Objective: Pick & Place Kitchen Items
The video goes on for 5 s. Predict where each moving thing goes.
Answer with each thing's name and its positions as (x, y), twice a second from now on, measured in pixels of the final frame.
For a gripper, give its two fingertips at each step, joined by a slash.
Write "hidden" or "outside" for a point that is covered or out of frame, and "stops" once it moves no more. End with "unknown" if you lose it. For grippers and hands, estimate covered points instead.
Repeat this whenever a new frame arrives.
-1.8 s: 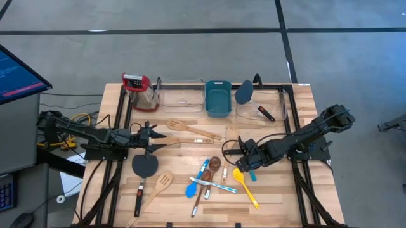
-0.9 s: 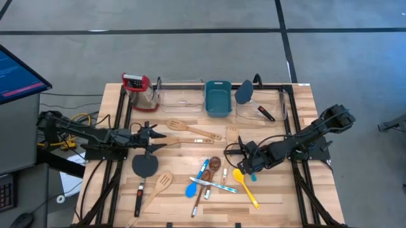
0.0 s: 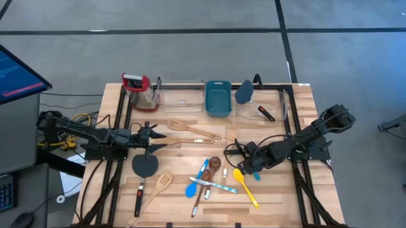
knife with teal handle: (247, 159) (239, 155) (226, 129) (220, 113) (215, 97) (212, 87) (215, 89) (217, 91) (216, 92) stops
robot's right gripper: (246, 162)/(246, 161) (237, 158)/(237, 157) (223, 131)/(224, 130) (218, 100)/(218, 100) (214, 88)/(215, 87) (213, 85)/(214, 85) (216, 87)/(217, 87) (217, 91)/(217, 91) (216, 94)/(218, 94) (210, 93)/(216, 90) (213, 96)/(214, 96)

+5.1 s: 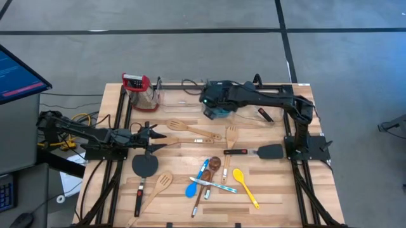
black round turner: (253, 101) (253, 101) (253, 101) (253, 101) (252, 99) (250, 95) stops
clear plastic bin: (258, 107) (258, 107) (258, 107) (258, 106) (257, 104) (255, 99) stops
robot's right gripper: (216, 99)/(216, 99) (233, 110)/(233, 110) (247, 129)/(247, 129) (259, 132)/(259, 132) (259, 121)/(259, 121) (253, 113)/(253, 113) (251, 121)/(251, 121) (237, 121)/(237, 121) (226, 131)/(226, 131) (219, 138)/(219, 138) (223, 138)/(223, 138)

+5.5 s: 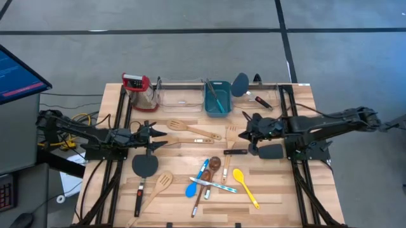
black rectangular spatula: (254, 151) (254, 151) (254, 151) (254, 151) (254, 151) (254, 151) (254, 151) (254, 152) (249, 149) (243, 129) (246, 104)
robot's right gripper: (239, 136)/(239, 136) (252, 141)/(252, 141) (252, 142)/(252, 142) (251, 147)/(253, 144) (252, 156)/(255, 146) (249, 156)/(252, 147) (250, 154)/(251, 148) (250, 152)/(251, 150) (246, 153)/(247, 150) (236, 126)/(237, 124) (239, 96)/(241, 94)

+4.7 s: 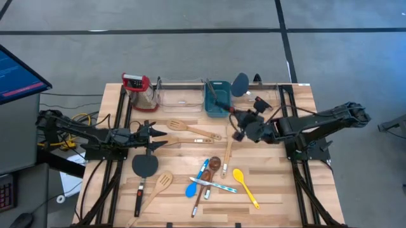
black rectangular spatula: (241, 117) (249, 96) (252, 88) (254, 84) (256, 87) (256, 91) (255, 92) stops
robot's right gripper: (234, 112)/(236, 110) (244, 88)/(246, 86) (243, 82)/(245, 80) (250, 77)/(253, 76) (252, 84)/(254, 83) (250, 90)/(252, 89) (249, 91)/(253, 87) (239, 89)/(244, 83) (227, 103)/(230, 99) (223, 125)/(224, 123) (223, 132)/(223, 131)

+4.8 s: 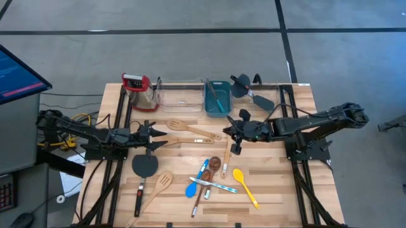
robot's right gripper: (223, 131)/(223, 130) (223, 131)/(223, 131) (223, 131)/(223, 131) (223, 132)/(223, 131) (224, 134)/(224, 134) (232, 127)/(232, 127) (230, 133)/(230, 133) (233, 142)/(233, 142) (233, 133)/(233, 133) stops

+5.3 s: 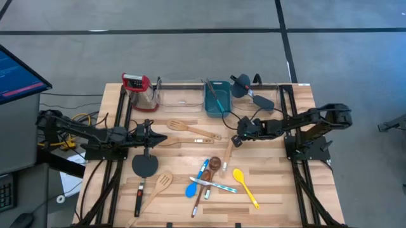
light wooden fork: (231, 144) (236, 152) (237, 154) (237, 154) (237, 154) (233, 153) (232, 151) (231, 148) stops
robot's right gripper: (238, 132)/(238, 132) (247, 137)/(247, 137) (249, 138)/(249, 138) (241, 150)/(241, 150) (240, 162)/(240, 162) (232, 163)/(232, 163) (230, 155)/(230, 155) (234, 136)/(234, 136) (238, 126)/(238, 126) (240, 128)/(240, 128) (248, 133)/(248, 133)

